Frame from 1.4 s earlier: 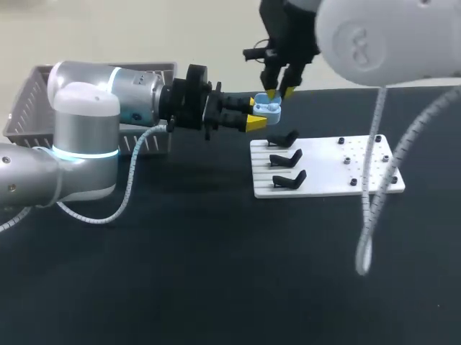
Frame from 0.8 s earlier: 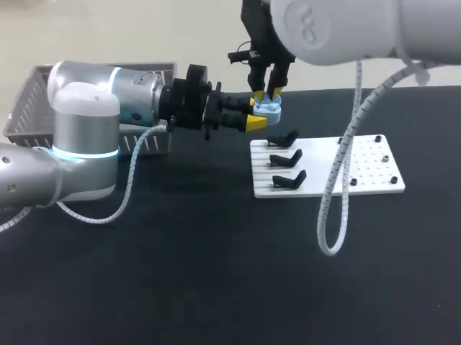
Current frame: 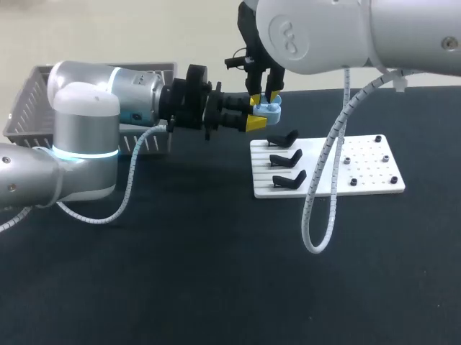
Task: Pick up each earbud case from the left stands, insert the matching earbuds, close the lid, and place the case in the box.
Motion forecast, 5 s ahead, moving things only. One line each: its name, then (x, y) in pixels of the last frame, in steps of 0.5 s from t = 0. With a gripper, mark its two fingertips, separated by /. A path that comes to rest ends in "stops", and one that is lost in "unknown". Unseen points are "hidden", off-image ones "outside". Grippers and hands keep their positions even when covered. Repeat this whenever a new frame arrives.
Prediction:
robot's right gripper: (260, 102)/(268, 100) (261, 101)/(269, 100) (261, 101)/(269, 100) (259, 103)/(267, 101) (259, 102)/(267, 100) (259, 105)/(267, 103) (251, 90)/(281, 88) (275, 85)/(318, 95) (277, 96)/(322, 105) (272, 78)/(318, 87) (291, 82)/(339, 89)

